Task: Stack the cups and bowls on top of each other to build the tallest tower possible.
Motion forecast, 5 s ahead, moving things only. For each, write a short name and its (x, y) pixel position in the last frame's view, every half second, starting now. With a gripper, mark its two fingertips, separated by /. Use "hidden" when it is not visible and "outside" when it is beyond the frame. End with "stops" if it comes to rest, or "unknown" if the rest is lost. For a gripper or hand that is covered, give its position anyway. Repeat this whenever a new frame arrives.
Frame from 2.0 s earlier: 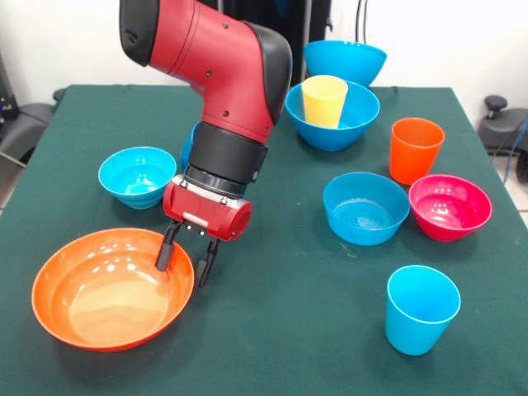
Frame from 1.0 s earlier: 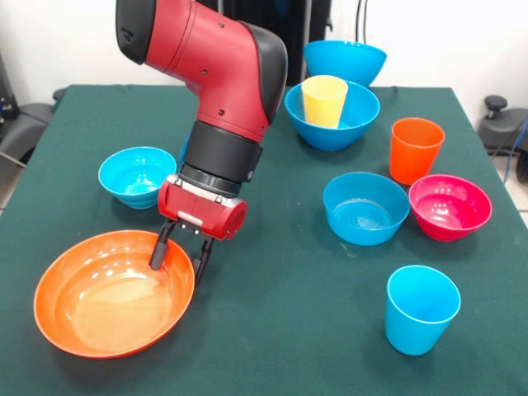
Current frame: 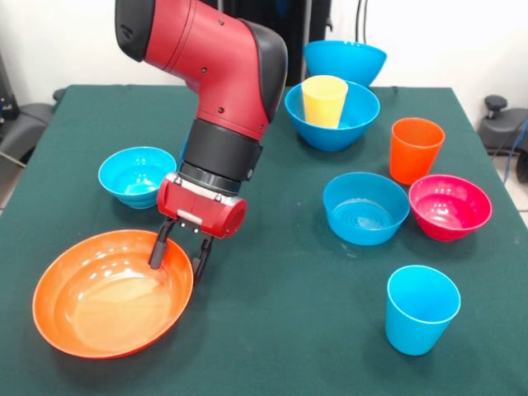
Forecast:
large orange bowl: (113, 295) (110, 295) (108, 295) (107, 295) (105, 289) (98, 267) (100, 266) (111, 250) (124, 217) (128, 187) (135, 186)
small turquoise bowl: (138, 177) (138, 177) (138, 177) (138, 177) (138, 177) (138, 177) (138, 177) (138, 177) (139, 169) (142, 158) (144, 157)
gripper: (189, 282)/(162, 269) (188, 281)/(160, 268) (186, 280)/(159, 267) (186, 280)/(159, 267) (185, 279)/(160, 267) (169, 270)/(169, 270) (166, 267)/(166, 267) (164, 253)/(164, 253) (155, 202)/(155, 202) (155, 185)/(155, 185) (163, 187)/(163, 187)

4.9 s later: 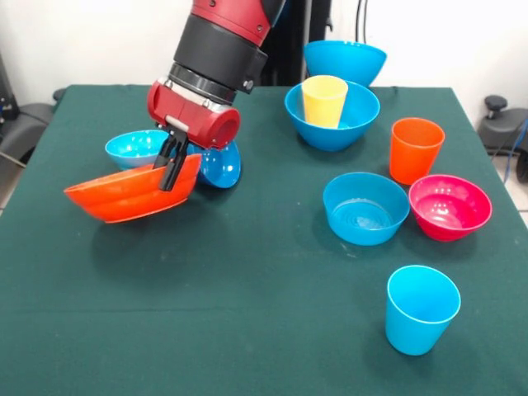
large orange bowl: (134, 189) (138, 174) (137, 169) (145, 180) (151, 169) (155, 143) (163, 132) (186, 127) (209, 114) (220, 100) (207, 93)
gripper: (161, 187)/(161, 187) (161, 177)/(161, 177) (153, 171)/(153, 171) (161, 186)/(161, 186) (170, 173)/(170, 173) (173, 142)/(173, 142) (183, 127)/(183, 127) (209, 124)/(209, 124) (239, 112)/(239, 112) (251, 96)/(251, 96) (237, 91)/(237, 91)

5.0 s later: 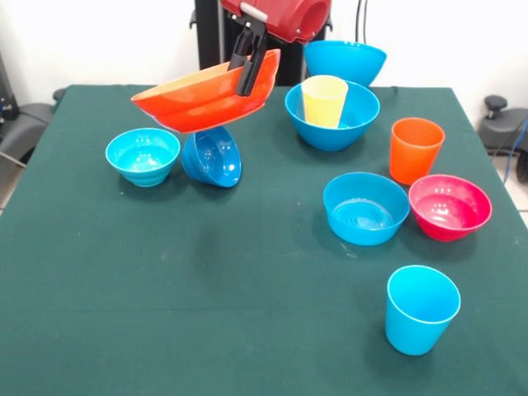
large orange bowl: (207, 93) (212, 90) (228, 87) (237, 81) (236, 79) (229, 81) (224, 90) (224, 103) (225, 112) (219, 117) (217, 120)
gripper: (237, 91)/(237, 91) (242, 89)/(242, 89) (262, 85)/(262, 85) (273, 79)/(273, 79) (272, 77)/(272, 77) (261, 79)/(261, 79) (258, 97)/(258, 97) (256, 117)/(256, 117) (257, 126)/(257, 126) (248, 132)/(248, 132) (246, 134)/(246, 134)

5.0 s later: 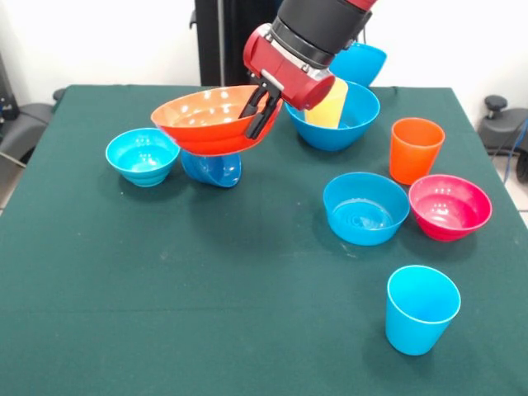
large orange bowl: (217, 120) (211, 130) (216, 173) (211, 181) (224, 182) (228, 195) (222, 199) (214, 200) stops
small dark blue bowl: (211, 153) (209, 155) (201, 152) (200, 152) (205, 155) stops
gripper: (246, 134)/(246, 134) (242, 149)/(242, 149) (247, 188)/(247, 188) (245, 195)/(245, 195) (255, 193)/(255, 193) (256, 205)/(256, 205) (250, 211)/(250, 211) (239, 211)/(239, 211) stops

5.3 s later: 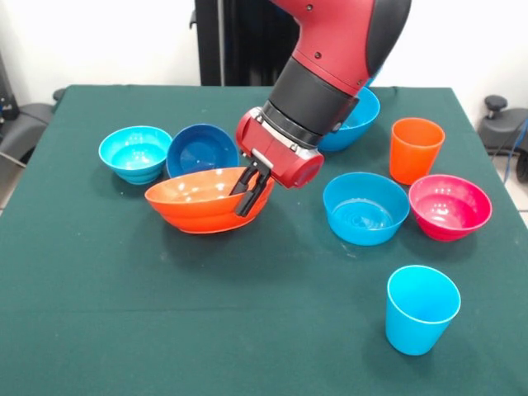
large orange bowl: (210, 200) (219, 216) stops
gripper: (236, 211)/(236, 211) (246, 222)/(224, 201) (245, 219)/(222, 198) (251, 213)/(228, 193) (278, 183)/(255, 162) (301, 162)/(277, 141) (304, 141)/(280, 121) (306, 128)/(282, 107) (307, 122)/(284, 101) (307, 122)/(285, 101) (311, 123)/(288, 103)

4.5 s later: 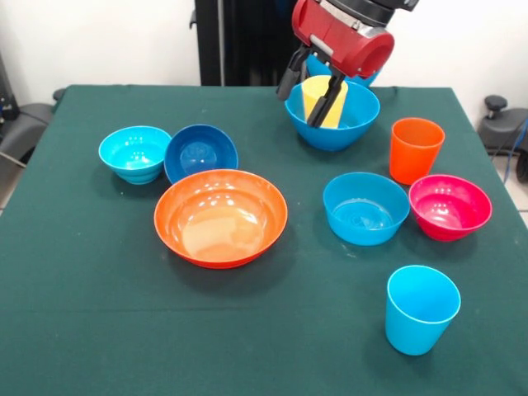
gripper: (308, 122)/(285, 101) (312, 123)/(289, 103) (317, 123)/(295, 102) (330, 136)/(307, 115) (362, 161)/(338, 140) (381, 176)/(356, 155) (373, 183)/(349, 161) (362, 186)/(339, 164) (351, 195)/(327, 173) (336, 212)/(313, 190) (333, 223)/(311, 202)

